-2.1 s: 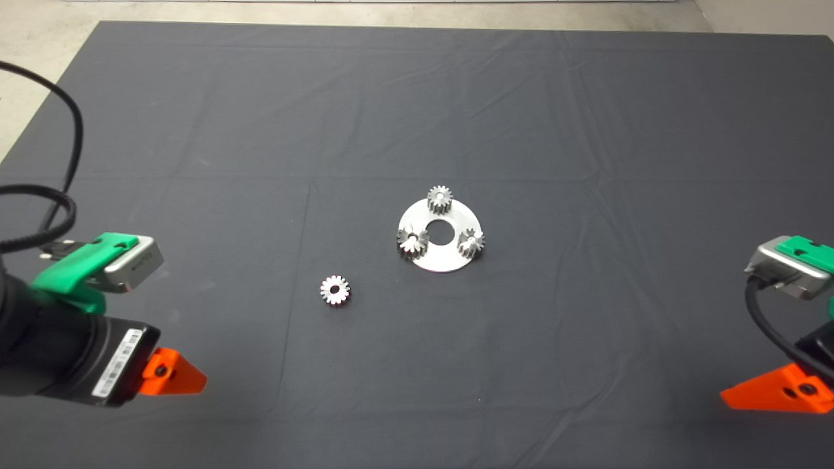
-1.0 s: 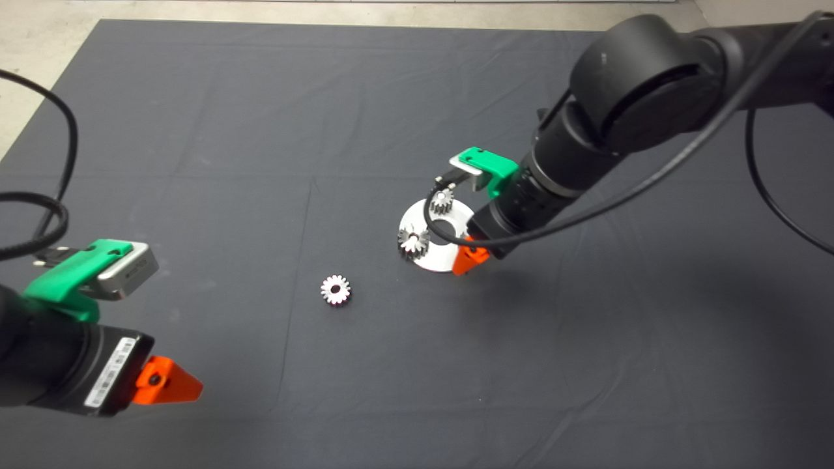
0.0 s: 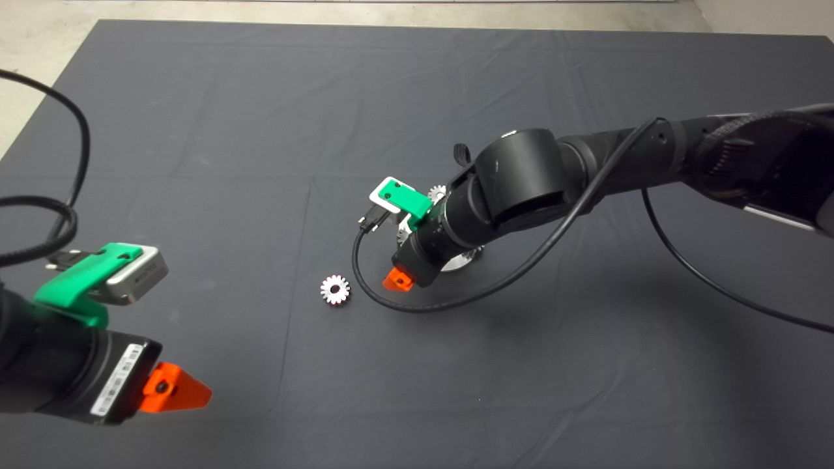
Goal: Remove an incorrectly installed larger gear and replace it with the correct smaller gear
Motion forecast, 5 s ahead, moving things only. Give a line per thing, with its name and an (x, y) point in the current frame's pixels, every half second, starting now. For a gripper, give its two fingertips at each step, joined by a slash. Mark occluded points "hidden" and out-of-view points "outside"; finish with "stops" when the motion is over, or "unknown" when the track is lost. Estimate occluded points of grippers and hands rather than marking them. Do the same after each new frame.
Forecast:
right gripper: (387, 287)/(395, 278) (393, 268)/(413, 238) (395, 272)/(423, 228) (398, 273)/(425, 228) (399, 269)/(424, 230) (402, 265)/(423, 230) (403, 262)/(421, 230) (404, 260)/(421, 231) (404, 259)/(421, 231) (404, 259)/(421, 231) (404, 252)/(421, 223)

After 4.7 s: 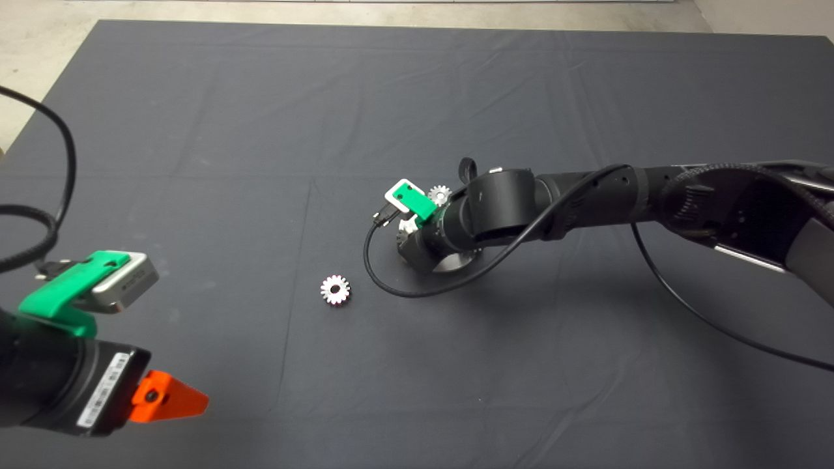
large metal gear: (412, 244) (411, 230) (411, 216) (435, 211) (484, 222) (549, 244) (564, 288) (574, 297) (584, 306) stops
left gripper: (207, 405)/(205, 400) (207, 405)/(205, 400) (207, 405)/(205, 400) (223, 407)/(221, 402) (232, 372)/(230, 367) (250, 336)/(247, 331) (270, 340)/(266, 336) (290, 324)/(285, 320) (311, 307)/(304, 305) (319, 298)/(309, 295) (322, 292)/(307, 289)
right gripper: (404, 259)/(421, 231) (403, 245)/(420, 217) (403, 232)/(420, 203) (427, 228)/(444, 198) (478, 241)/(491, 208) (543, 264)/(556, 230) (556, 309)/(571, 274) (567, 315)/(581, 282) (578, 321)/(591, 290) (592, 314)/(616, 283) (642, 328)/(666, 301)

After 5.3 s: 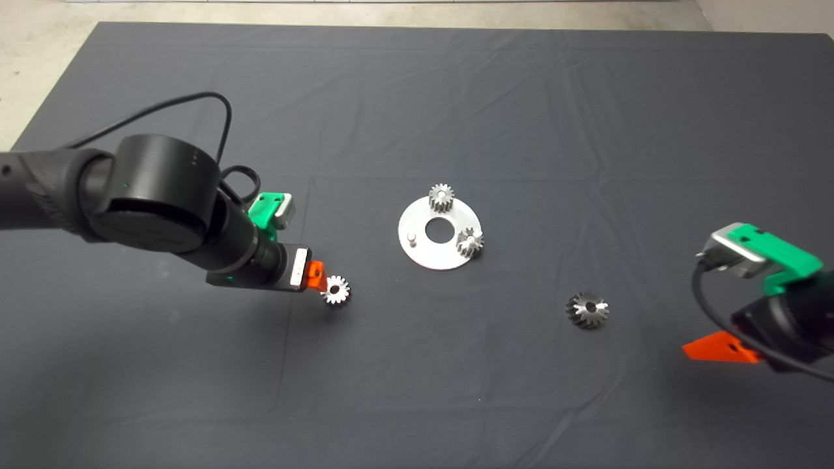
left gripper: (325, 288)/(306, 284) (334, 290)/(304, 285) (354, 297)/(311, 291) (372, 303)/(318, 297) (367, 297)/(314, 291) (364, 295)/(311, 289) (363, 298)/(309, 293) (361, 301)/(309, 295) (361, 299)/(310, 293) stops
right gripper: (684, 350)/(700, 327) (728, 349)/(734, 339) (730, 351)/(734, 344) stops

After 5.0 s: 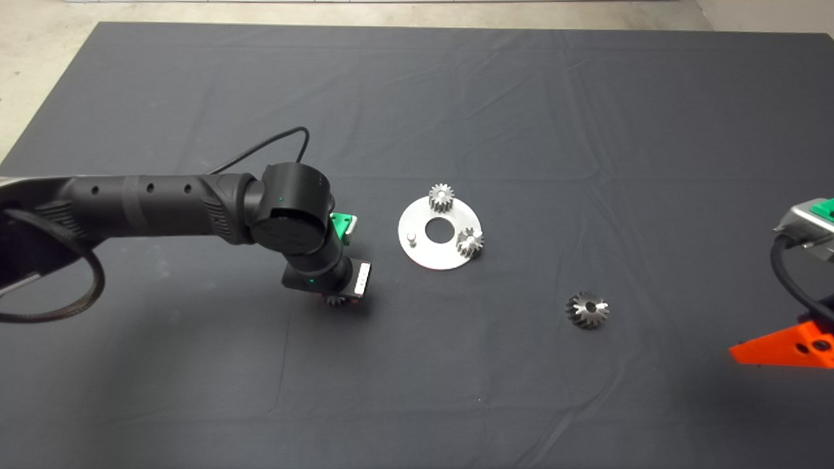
small metal gear: (335, 290) (335, 290) (351, 271) (374, 242) (397, 216) (408, 215) (403, 214) (398, 220) (399, 233) (400, 238) (405, 237)
left gripper: (357, 296)/(315, 290) (351, 297)/(320, 293) (366, 277)/(336, 273) (390, 246)/(360, 243) (413, 220)/(382, 216) (424, 218)/(393, 214) (419, 216)/(387, 214) (413, 223)/(382, 220) (415, 235)/(384, 233) (416, 240)/(384, 238) (421, 240)/(389, 236)

